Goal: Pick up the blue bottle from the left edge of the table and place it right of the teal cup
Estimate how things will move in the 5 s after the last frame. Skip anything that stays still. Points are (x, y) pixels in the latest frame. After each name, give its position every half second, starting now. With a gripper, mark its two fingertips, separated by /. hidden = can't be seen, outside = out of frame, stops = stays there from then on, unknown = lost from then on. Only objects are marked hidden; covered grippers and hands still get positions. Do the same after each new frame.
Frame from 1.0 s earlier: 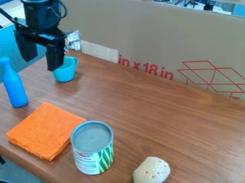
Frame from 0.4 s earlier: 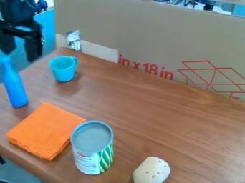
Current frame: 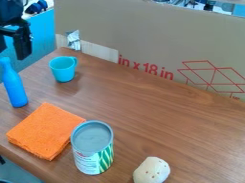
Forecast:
blue bottle: (13, 84) (13, 84) (13, 84) (14, 83) (17, 79) (40, 75) (74, 71) (97, 73) (99, 75) stops
black robot gripper: (1, 51)/(23, 58) (1, 55)/(20, 62) (0, 60)/(18, 66) (1, 63)/(16, 69) (5, 61)/(16, 64) (29, 58)/(38, 60) (66, 54)/(74, 56) (89, 55)/(98, 58) (92, 58)/(102, 61) (90, 58)/(107, 64) (63, 42)/(82, 48)

